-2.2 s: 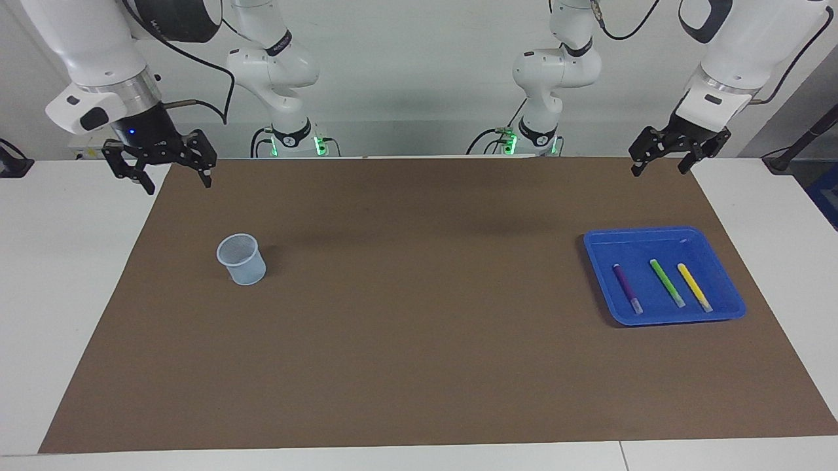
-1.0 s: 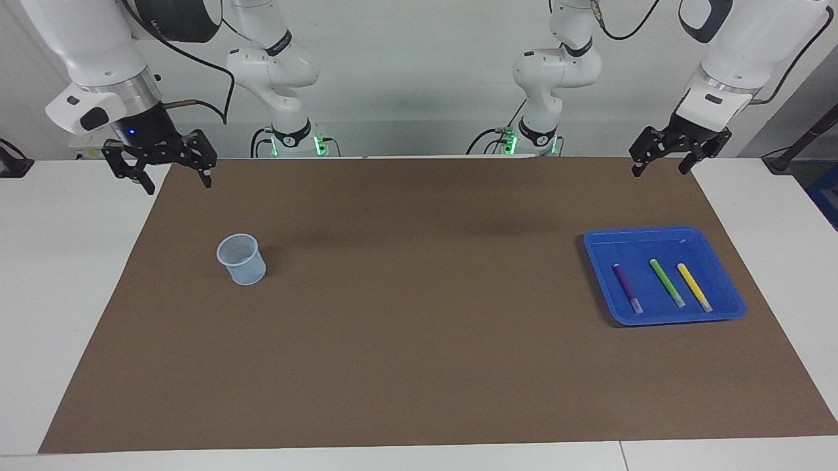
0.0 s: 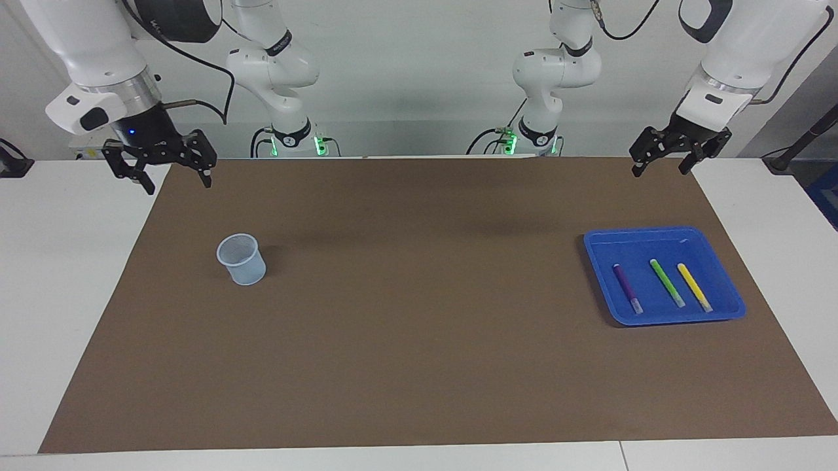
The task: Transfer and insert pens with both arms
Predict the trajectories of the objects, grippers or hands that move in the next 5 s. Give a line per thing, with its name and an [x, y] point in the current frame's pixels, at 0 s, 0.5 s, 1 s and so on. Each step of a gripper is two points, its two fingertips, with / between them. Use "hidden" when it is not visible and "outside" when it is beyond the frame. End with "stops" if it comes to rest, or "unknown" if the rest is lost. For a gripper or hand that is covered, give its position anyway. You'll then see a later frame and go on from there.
robot's left gripper: [638, 173]/[682, 171] [639, 174]/[683, 171] [640, 174]/[684, 172] [640, 175]/[684, 172] [641, 174]/[685, 172] [643, 176]/[687, 174] [644, 177]/[688, 175] [644, 177]/[688, 176] [650, 186]/[693, 184] stops

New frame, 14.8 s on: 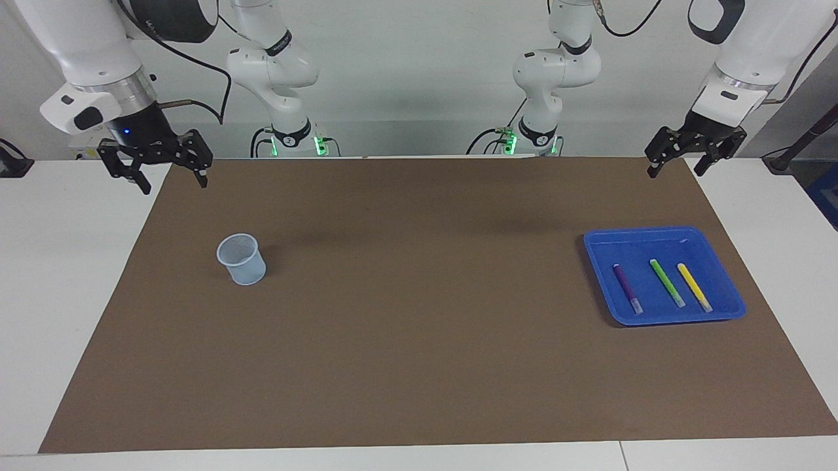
purple pen: [628, 288] [628, 288] [628, 288] [628, 288] [628, 288] [628, 288] [628, 288] [630, 288] [633, 288] [644, 281] [609, 257]
robot's left gripper: [654, 174]/[697, 172] [650, 196]/[692, 193] [640, 246]/[680, 243] [639, 274]/[676, 270] [627, 295]/[662, 291] [622, 297]/[656, 293] [619, 294]/[642, 292] [626, 294]/[637, 293] [629, 294]/[635, 293] [642, 286]/[648, 285] [636, 257]/[641, 255]
robot's right gripper: [150, 191]/[203, 185] [150, 191]/[203, 185] [150, 191]/[203, 185] [150, 191]/[203, 185] [150, 191]/[203, 185] [152, 188]/[206, 182] [150, 185]/[204, 178] [153, 185]/[207, 178] [162, 186]/[216, 178] [182, 187]/[234, 177] [208, 191]/[257, 179]

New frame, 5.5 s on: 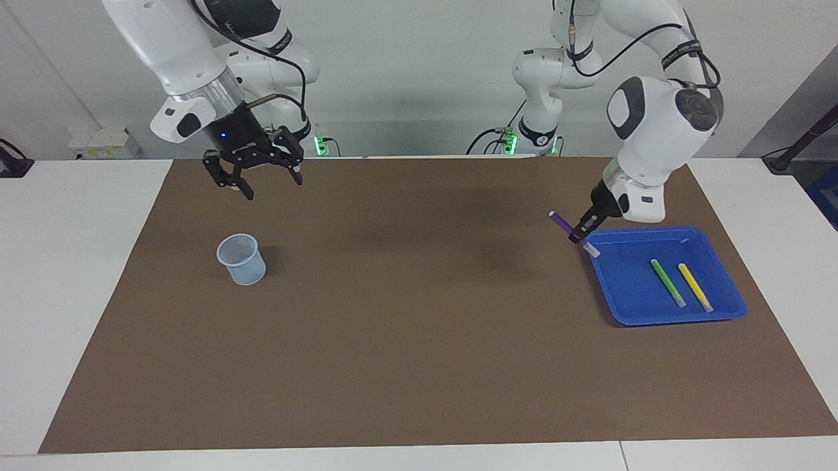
purple pen: [575, 234] [498, 224] [435, 217] [409, 215] [410, 217] [411, 217] [411, 217] [407, 224] [397, 225] [360, 226] [311, 221]
robot's left gripper: [573, 241]/[577, 237] [497, 230]/[499, 225] [436, 224]/[437, 220] [411, 222]/[411, 218] [412, 224]/[412, 219] [413, 224]/[413, 220] [413, 225]/[413, 220] [413, 225]/[412, 220] [415, 228]/[413, 205] [468, 232]/[473, 209] [564, 233]/[581, 216]
robot's right gripper: [255, 196]/[300, 182] [304, 199]/[345, 183] [344, 213]/[382, 197] [370, 212]/[405, 198] [378, 211]/[408, 198] [387, 210]/[399, 205] [389, 209]/[398, 205] [390, 208]/[398, 205] [390, 207]/[398, 204] [346, 217]/[354, 215] [298, 207]/[307, 205]

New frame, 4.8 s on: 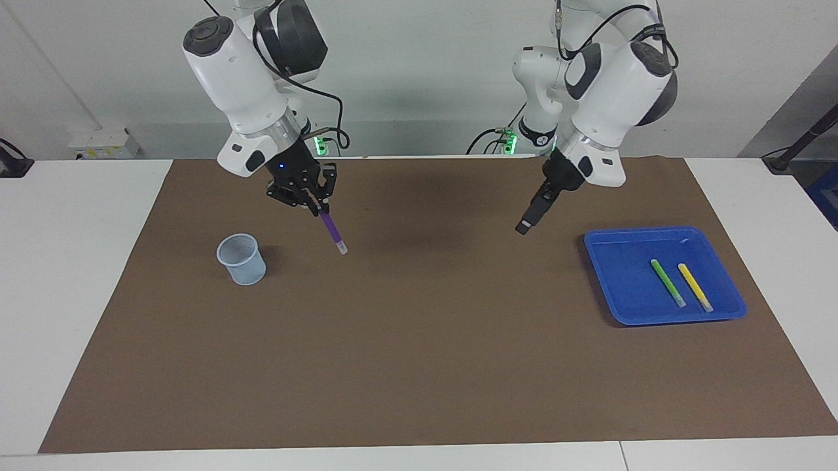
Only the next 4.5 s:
purple pen: [330, 226] [289, 223] [253, 225] [238, 226] [236, 227] [231, 230] [236, 240] [241, 251] stops
robot's left gripper: [521, 232]/[534, 211] [610, 233]/[635, 219] [649, 238]/[684, 229] [669, 258]/[704, 250] [667, 279]/[700, 271] [665, 293]/[694, 285] [656, 290]/[682, 284] [662, 290]/[676, 287] [667, 289]/[673, 287] [662, 287]/[668, 286]
robot's right gripper: [318, 213]/[327, 210] [277, 207]/[286, 205] [241, 211]/[251, 209] [222, 212]/[232, 210] [228, 213]/[237, 212] [219, 217]/[228, 215] [225, 226]/[233, 224] [217, 233]/[242, 229] [212, 233]/[247, 227] [206, 228]/[248, 220]

